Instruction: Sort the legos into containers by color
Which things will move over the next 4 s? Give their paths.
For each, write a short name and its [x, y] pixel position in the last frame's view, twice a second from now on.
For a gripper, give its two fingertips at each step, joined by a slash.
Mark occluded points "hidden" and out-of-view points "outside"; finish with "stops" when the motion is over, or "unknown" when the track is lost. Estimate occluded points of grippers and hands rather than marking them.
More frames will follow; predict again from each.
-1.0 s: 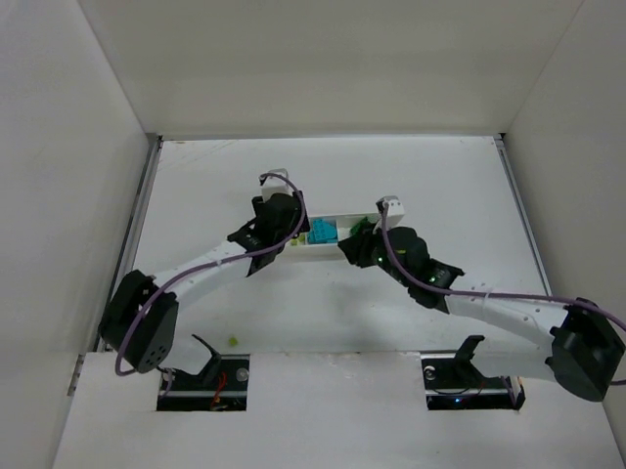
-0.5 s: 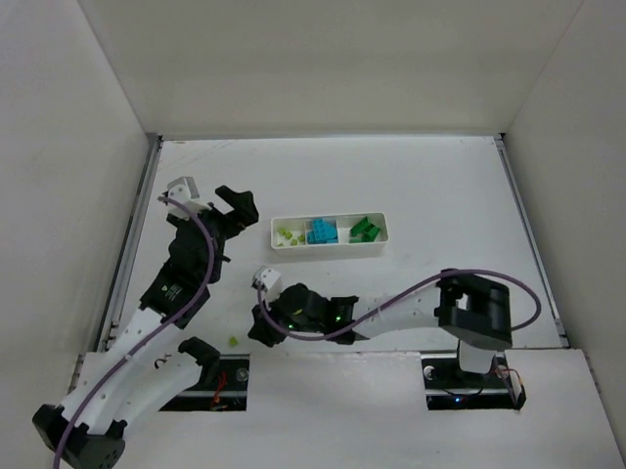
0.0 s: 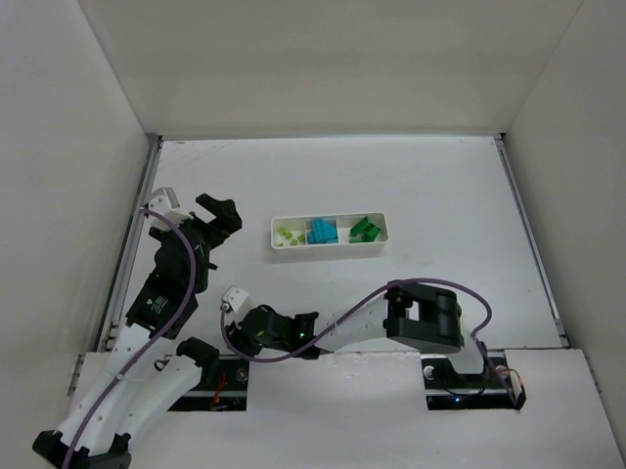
robot's left gripper: [197, 219]/[231, 200] [197, 219]/[231, 201] [198, 220]/[231, 201] [201, 234]/[234, 216] [216, 254]/[248, 236] [214, 258]/[245, 240] [205, 273]/[235, 252] [208, 273]/[238, 252] [213, 270]/[242, 249]
robot's right gripper: [228, 345]/[238, 332] [229, 344]/[238, 331] [237, 339]/[240, 334] [273, 246]/[279, 243] [281, 229]/[295, 224] [318, 225]/[331, 221] [428, 220]/[434, 224] [436, 221]/[459, 239] [440, 224]/[464, 243]

